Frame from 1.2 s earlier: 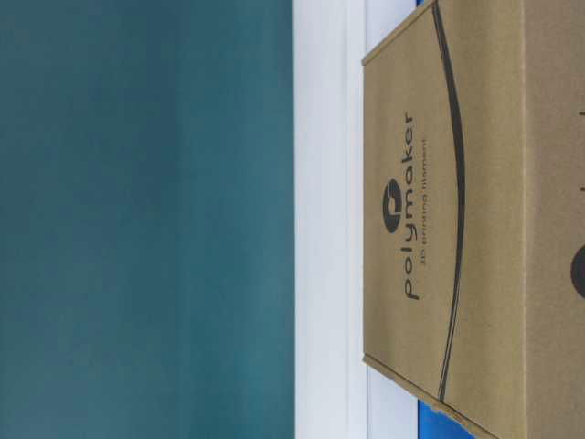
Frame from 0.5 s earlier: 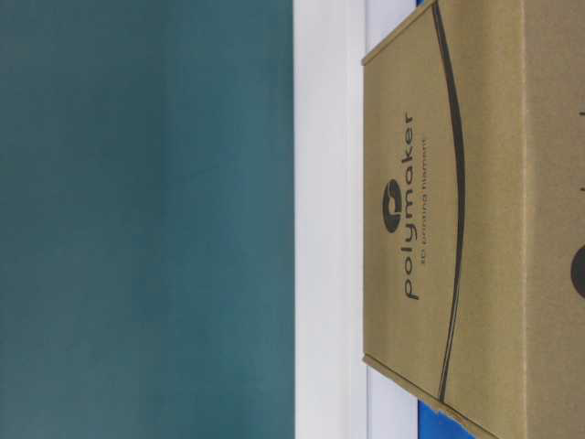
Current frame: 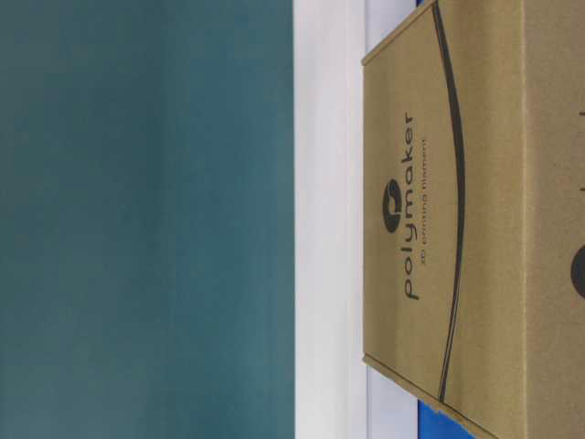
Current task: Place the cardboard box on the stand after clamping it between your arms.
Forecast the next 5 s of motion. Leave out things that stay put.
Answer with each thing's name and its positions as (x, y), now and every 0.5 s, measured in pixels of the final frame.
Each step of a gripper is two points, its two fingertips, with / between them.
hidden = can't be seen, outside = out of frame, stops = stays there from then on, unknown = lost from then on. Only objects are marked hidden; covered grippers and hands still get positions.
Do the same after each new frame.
brown Polymaker cardboard box: (507, 212) (507, 213) (507, 213) (452, 214) (316, 216) (186, 217) (200, 212) (209, 208) (204, 211) (228, 210) (258, 207)
left gripper: outside outside outside (420, 396)/(427, 410) (306, 397)/(314, 412) (197, 398)/(205, 414) (211, 378)/(218, 392) (221, 368)/(227, 382) (213, 362)/(218, 374) (233, 348)/(237, 359) (260, 332)/(263, 341)
right gripper: outside outside outside (414, 38)/(424, 21) (301, 41)/(311, 24) (193, 44)/(203, 27) (198, 59)/(208, 42) (207, 69)/(217, 53) (209, 79)/(219, 64) (242, 90)/(253, 75) (283, 100)/(293, 86)

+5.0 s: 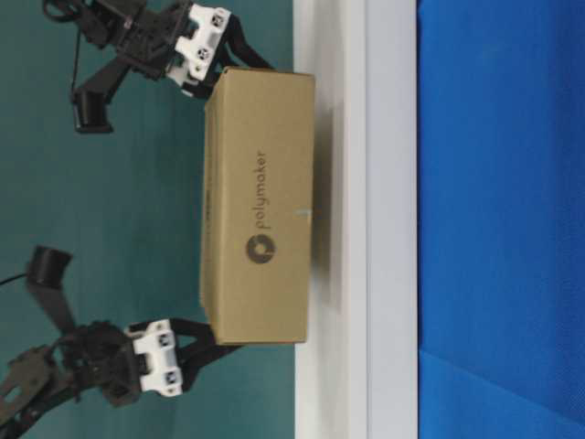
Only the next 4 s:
brown Polymaker cardboard box: (258, 207) (274, 204) (287, 203) (291, 202) (292, 206) stops
left gripper: (260, 332)/(262, 341) (276, 325)/(279, 333) (291, 321)/(293, 329) (292, 323)/(295, 331) (272, 352)/(276, 360) (163, 368)/(175, 378) outside outside outside
right gripper: (282, 100)/(292, 86) (296, 102)/(306, 88) (308, 105)/(318, 91) (309, 96)/(320, 82) (279, 70)/(291, 57) (190, 47)/(198, 31) outside outside outside

